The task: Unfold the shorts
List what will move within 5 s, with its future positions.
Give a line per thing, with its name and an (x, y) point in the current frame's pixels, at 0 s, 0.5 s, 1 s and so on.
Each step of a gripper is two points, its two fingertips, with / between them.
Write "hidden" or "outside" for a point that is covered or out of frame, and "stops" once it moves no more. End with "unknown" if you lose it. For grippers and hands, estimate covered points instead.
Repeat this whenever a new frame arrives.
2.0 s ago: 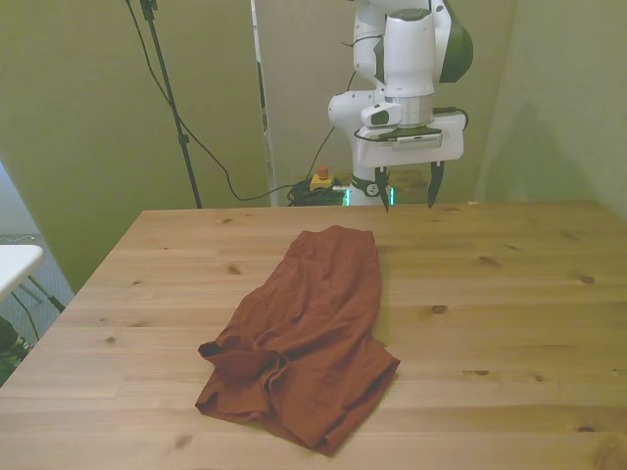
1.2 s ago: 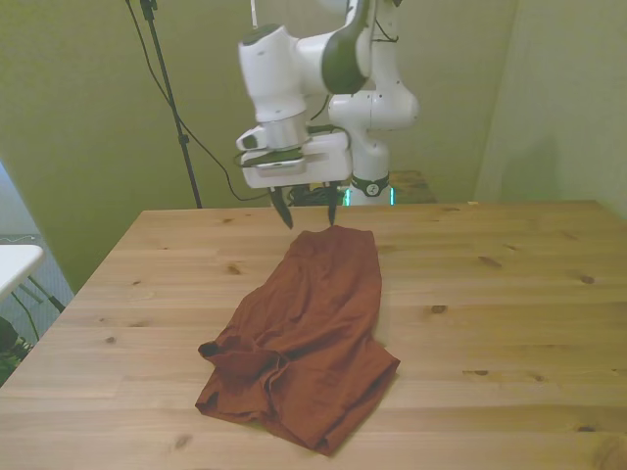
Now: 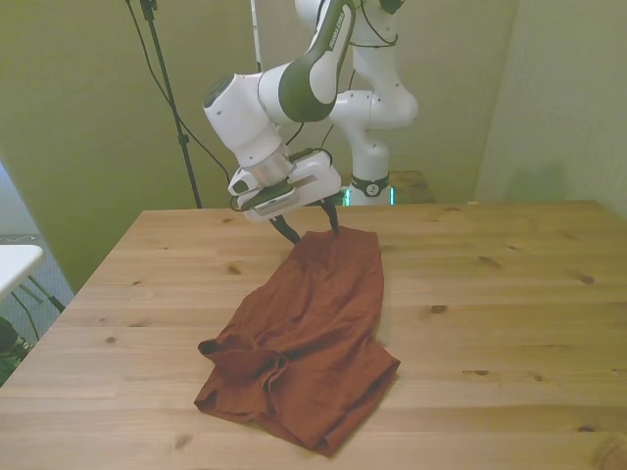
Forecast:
rust-red shorts: (309, 342) (311, 342) (312, 342) (313, 341) (315, 333) (317, 332) (319, 330) (328, 329) (342, 327) (358, 322) (358, 323)
gripper: (301, 242)/(335, 231) (306, 241)/(330, 232) (313, 238)/(323, 235) (321, 230)/(321, 230) (362, 209)/(362, 209) (395, 211)/(395, 211) (417, 217)/(417, 217) (436, 215)/(436, 215) (463, 220)/(463, 220) (459, 210)/(459, 210) (447, 205)/(460, 198)

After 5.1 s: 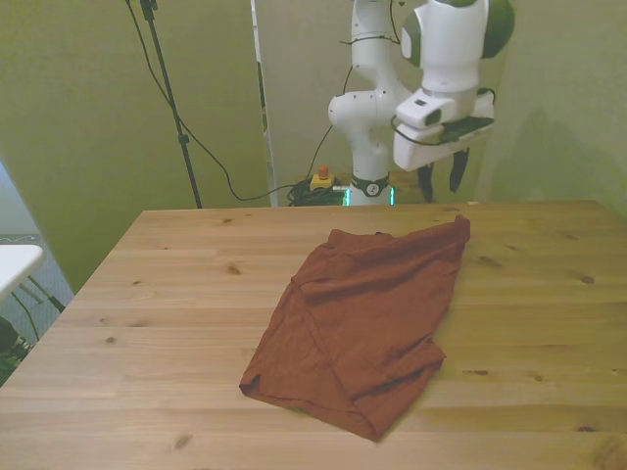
rust-red shorts: (358, 323) (358, 323) (358, 323) (358, 323) (358, 323) (358, 323) (358, 323) (358, 323) (357, 323) (357, 322) (345, 320)
gripper: (439, 201)/(455, 192) (331, 230)/(373, 225) (304, 238)/(341, 244) (308, 263)/(340, 270) (298, 274)/(330, 277) (306, 280)/(339, 279) (302, 283)/(334, 280) (305, 287)/(328, 285) (312, 288)/(321, 288) (316, 276)/(316, 276) (304, 271)/(304, 271)

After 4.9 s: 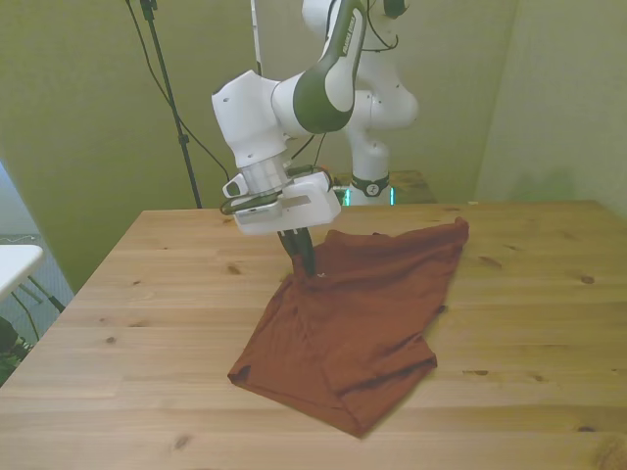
rust-red shorts: (350, 321) (326, 316) (318, 316) (316, 315) (316, 315) (317, 316) (348, 321) (374, 327) (382, 331) stops
gripper: (309, 271)/(309, 271) (285, 267)/(285, 267) (291, 261)/(291, 261) (296, 257)/(296, 257) (324, 266)/(324, 266) (399, 297)/(399, 297) (479, 318)/(479, 318) (542, 339)/(542, 339) (560, 366)/(560, 366) (565, 371)/(565, 371) (560, 367)/(571, 369)

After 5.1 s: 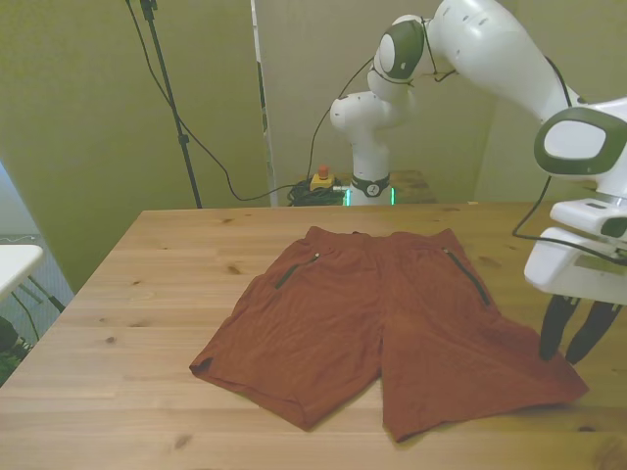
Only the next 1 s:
gripper: (552, 357)/(570, 359) (492, 217)/(537, 222) (389, 161)/(432, 168)

